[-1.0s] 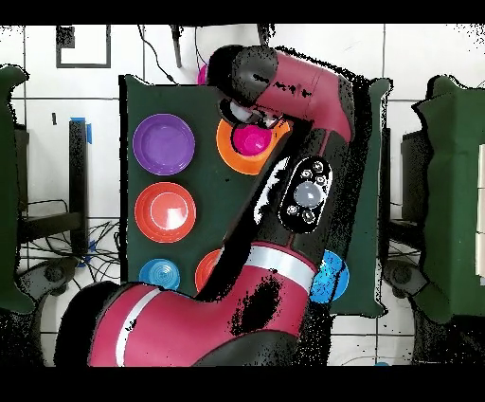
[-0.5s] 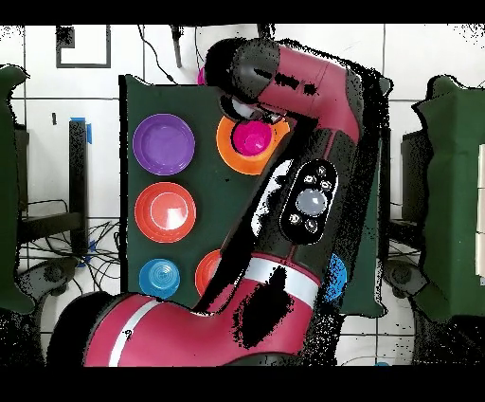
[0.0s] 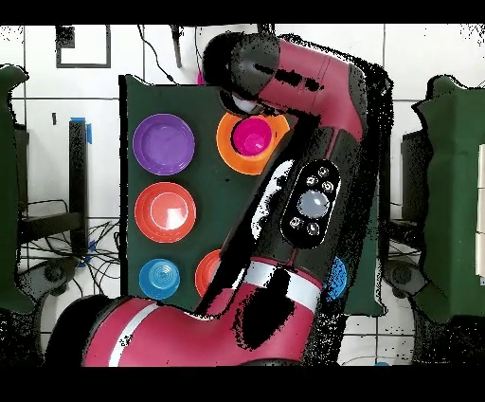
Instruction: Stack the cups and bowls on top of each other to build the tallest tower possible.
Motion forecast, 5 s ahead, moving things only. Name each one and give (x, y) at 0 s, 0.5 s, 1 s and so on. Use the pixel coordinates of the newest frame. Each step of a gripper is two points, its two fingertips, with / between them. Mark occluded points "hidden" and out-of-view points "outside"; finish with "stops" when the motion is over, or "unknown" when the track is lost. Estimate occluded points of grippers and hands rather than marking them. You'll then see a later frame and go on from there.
pink cup: (252, 137) (252, 137) (252, 137) (252, 137) (254, 139) (246, 146) (253, 157) (259, 157) (261, 155) (255, 158) (259, 157)
gripper: (264, 92)/(277, 105) (267, 94)/(279, 105) (270, 101)/(282, 112) (267, 105)/(278, 115) (259, 109)/(270, 118) (244, 113)/(255, 122) (239, 115)/(251, 125) (238, 110)/(250, 120) (238, 107)/(251, 119) (249, 109)/(261, 120) (251, 114)/(263, 124)

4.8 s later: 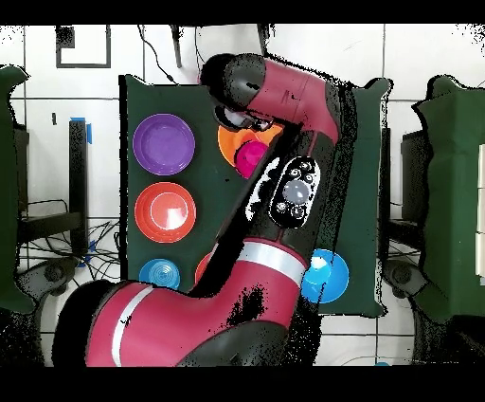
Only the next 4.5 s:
pink cup: (253, 159) (268, 154) (263, 156) (257, 157) (258, 154) (268, 151) (263, 153) (258, 154) (262, 153) (266, 152)
gripper: (251, 113)/(263, 124) (250, 115)/(262, 124) (251, 113)/(262, 122) (253, 104)/(264, 113) (255, 90)/(267, 100) (251, 75)/(263, 85) (260, 60)/(272, 71) (266, 68)/(278, 79) (262, 75)/(272, 85) (261, 81)/(270, 92)

